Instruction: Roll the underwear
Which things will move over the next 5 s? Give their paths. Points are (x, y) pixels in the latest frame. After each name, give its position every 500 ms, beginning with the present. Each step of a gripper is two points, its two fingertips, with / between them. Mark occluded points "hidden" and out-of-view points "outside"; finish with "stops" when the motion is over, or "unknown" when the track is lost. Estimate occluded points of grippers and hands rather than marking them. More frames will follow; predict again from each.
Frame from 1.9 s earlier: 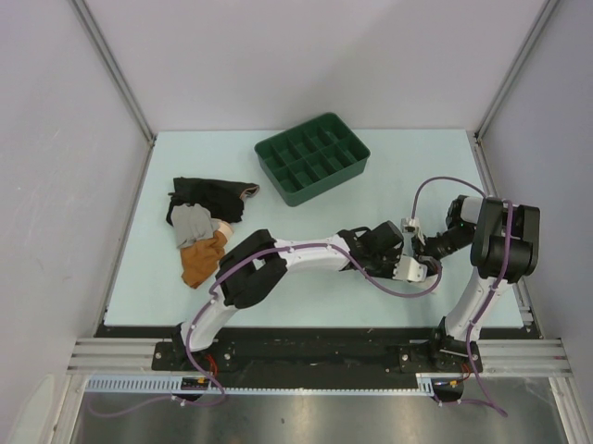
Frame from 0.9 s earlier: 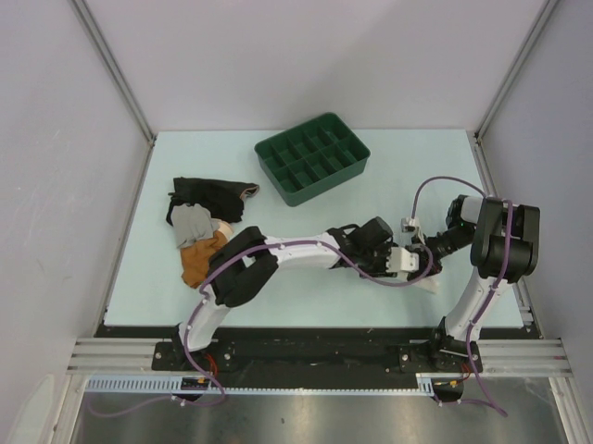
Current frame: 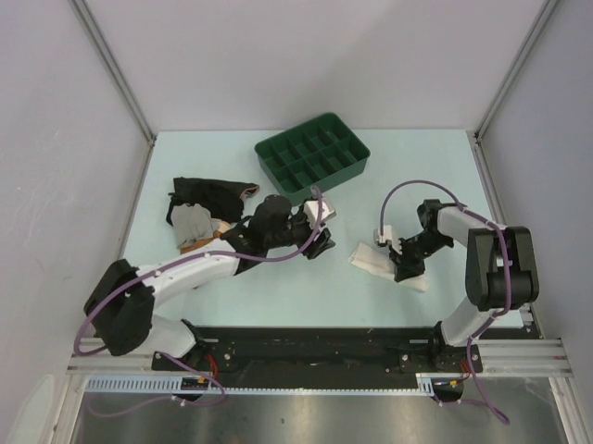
robot's left gripper: (325, 225)/(334, 243) (311, 224)/(323, 243) (306, 227)/(319, 247) (304, 232)/(316, 252) (305, 234)/(317, 255) (305, 236)/(316, 257) (305, 238)/(316, 258) (305, 237)/(316, 258) (304, 239)/(315, 260) (307, 243)/(318, 264) (312, 250)/(321, 271)
robot's right gripper: (395, 279)/(395, 279) (390, 288)/(389, 278) (391, 289)/(391, 278) (393, 290)/(393, 282) (388, 295)/(387, 285) (395, 289)/(396, 280) (388, 304)/(387, 295) (394, 297)/(395, 287) (394, 300)/(394, 291) (394, 297)/(395, 289) (404, 280)/(407, 271)

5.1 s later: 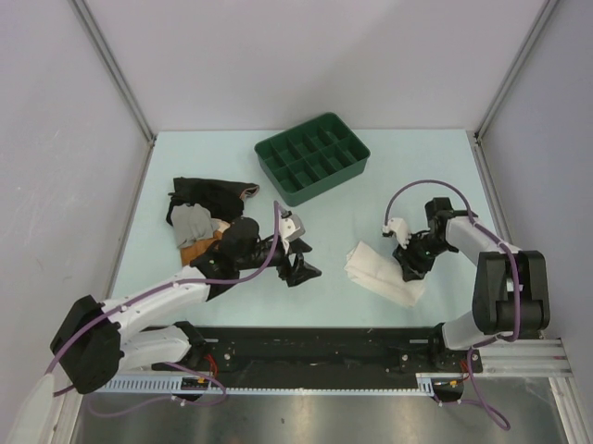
white underwear: (384, 275) (379, 270) (373, 265) (373, 255) (373, 247) (373, 250) (372, 252) (372, 252) (372, 252) (375, 254) (377, 257)
robot's left gripper: (312, 250)/(321, 271) (315, 255)/(323, 276) (316, 256)/(323, 277) stops
robot's right gripper: (404, 279)/(408, 271) (404, 278)/(406, 272) (393, 266)/(393, 266) (390, 231)/(394, 222) (387, 239)/(387, 238) (389, 246)/(389, 245) (398, 267)/(398, 266) (407, 267)/(404, 250) (400, 265)/(395, 246) (403, 270)/(400, 261) (404, 283)/(400, 271)

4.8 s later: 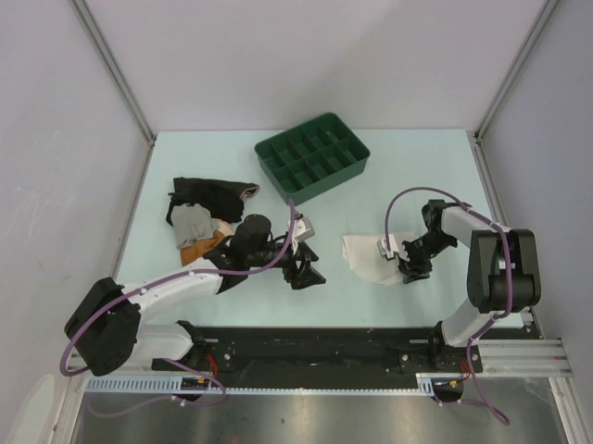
white underwear: (377, 257) (377, 257) (378, 257) (380, 252) (382, 247) (383, 246) (383, 246) (383, 246) (380, 248) (375, 252) (367, 254)
robot's left gripper: (319, 260)/(326, 280) (319, 261)/(326, 281) (322, 260)/(328, 280) (324, 258)/(331, 278) (326, 260)/(332, 279) (329, 263)/(335, 282) (336, 267)/(341, 286) (338, 268)/(343, 287) (339, 268)/(344, 287) (338, 269)/(343, 288) (330, 265)/(338, 284)
robot's right gripper: (404, 282)/(400, 271) (404, 279)/(402, 270) (403, 273)/(403, 273) (401, 251)/(401, 251) (397, 241)/(397, 241) (395, 238)/(395, 231) (400, 225)/(403, 213) (397, 234)/(399, 221) (397, 240)/(397, 230) (391, 244)/(391, 244) (381, 252)/(381, 252)

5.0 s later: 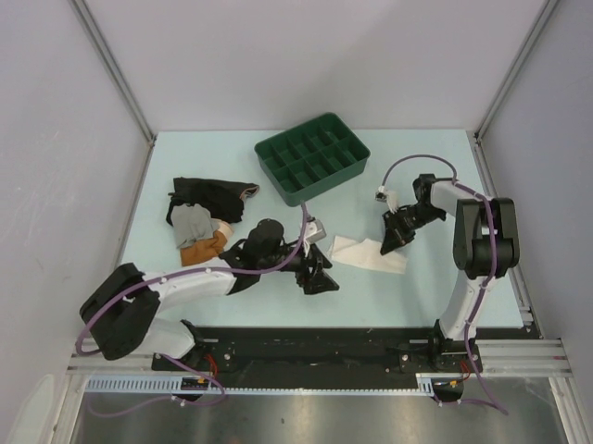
white underwear: (368, 254) (356, 254) (350, 253) (351, 254) (351, 254) (351, 254) (342, 258) (331, 262) stops
robot's left gripper: (332, 266)/(339, 285) (315, 256)/(327, 270) (320, 261)/(334, 266) (323, 265)/(339, 260) (323, 262)/(339, 255) (319, 260)/(335, 252) (302, 254)/(321, 249) (285, 237)/(305, 237) (310, 255)/(325, 275) (308, 289)/(319, 312) (306, 288)/(316, 312)
robot's right gripper: (382, 253)/(382, 253) (361, 259)/(361, 259) (369, 249)/(376, 244) (368, 245)/(374, 238) (367, 257)/(368, 256) (366, 257)/(367, 256) (355, 264)/(356, 264) (341, 268)/(344, 268) (360, 251)/(361, 237) (357, 292)/(347, 280) (359, 296)/(347, 285)

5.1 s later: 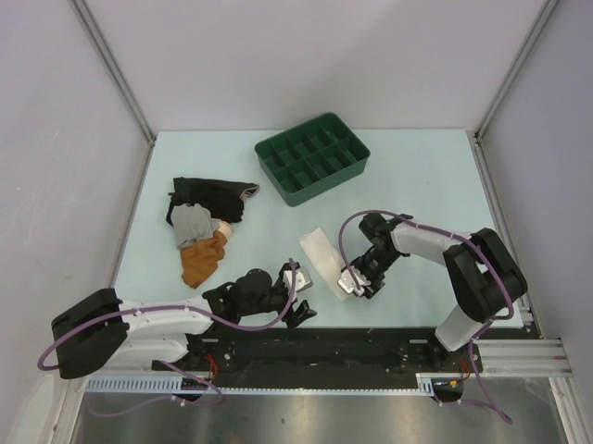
white underwear: (327, 263) (327, 263) (327, 262) (326, 262) (328, 264) (336, 272) (337, 272) (337, 272) (337, 272) (336, 268) (333, 264)
robot's left gripper: (306, 288)/(316, 312) (308, 291)/(317, 317) (310, 293)/(318, 320) (314, 296)/(321, 324) (304, 292)/(312, 319) (312, 296)/(318, 322) (336, 294)/(340, 319) (345, 295)/(349, 313) (350, 301)/(350, 301) (342, 296)/(342, 296) (332, 287)/(332, 287)
robot's right gripper: (359, 296)/(348, 284) (356, 292)/(349, 284) (352, 292)/(347, 285) (347, 288)/(346, 287) (348, 291)/(348, 291) (353, 302)/(353, 302) (354, 300)/(354, 300) (353, 299)/(353, 299) (353, 299)/(353, 299) (353, 291)/(352, 290) (360, 275)/(356, 268)

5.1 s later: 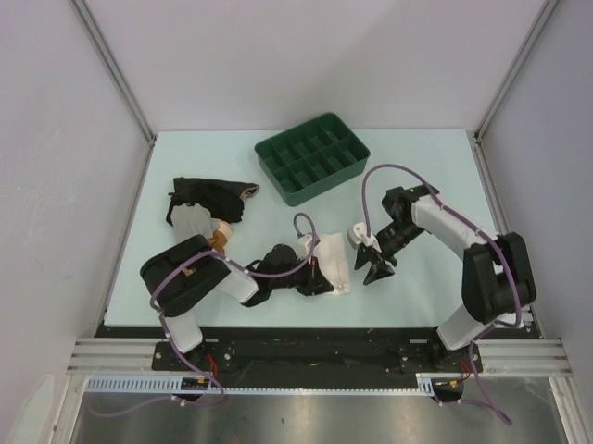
white underwear: (332, 264) (331, 262) (331, 262) (331, 261) (333, 261) (336, 261) (338, 261) (339, 260) stops
robot's left gripper: (333, 287)/(333, 287) (333, 285)/(333, 285) (334, 285)/(334, 285) (329, 284)/(330, 283) (312, 274)/(319, 280) (335, 282)/(341, 305) (339, 281)/(344, 301) (345, 283)/(347, 292) (346, 286)/(346, 286) (343, 284)/(343, 284) (342, 282)/(342, 282)
robot's right gripper: (363, 284)/(355, 271) (352, 302)/(342, 290) (346, 296)/(338, 287) (342, 288)/(341, 287) (352, 286)/(352, 286) (352, 285)/(352, 285) (355, 285)/(354, 285) (355, 284)/(355, 283) (359, 280)/(357, 277) (371, 264)/(367, 252) (357, 289)/(346, 275)

